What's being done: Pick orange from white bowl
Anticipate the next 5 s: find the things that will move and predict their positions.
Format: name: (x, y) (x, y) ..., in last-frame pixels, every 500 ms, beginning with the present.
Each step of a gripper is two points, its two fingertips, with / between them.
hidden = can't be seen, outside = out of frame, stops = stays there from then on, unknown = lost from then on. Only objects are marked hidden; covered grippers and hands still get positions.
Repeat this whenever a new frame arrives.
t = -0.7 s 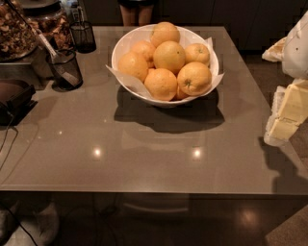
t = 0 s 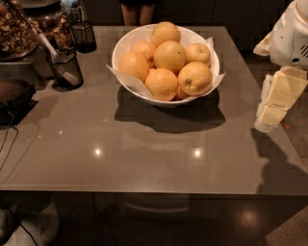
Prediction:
robot gripper with yellow fingers: (263, 128)/(255, 52) (250, 119)/(245, 48) (237, 110)/(234, 45) (219, 94)/(221, 36) (200, 76)/(207, 23) (194, 81)/(202, 31) (194, 83)/(202, 37) (196, 87)/(203, 44) (193, 93)/(198, 54) (192, 95)/(196, 60) (193, 94)/(195, 62)

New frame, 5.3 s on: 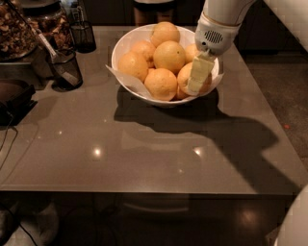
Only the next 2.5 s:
orange: (194, 79) (194, 78) (196, 75) (198, 73) (200, 71) (202, 69)
robot gripper with yellow fingers: (192, 93)/(195, 64) (193, 92)/(196, 64) (196, 90)/(199, 61) (198, 88)/(202, 58) (200, 88)/(204, 55) (203, 87)/(207, 52)

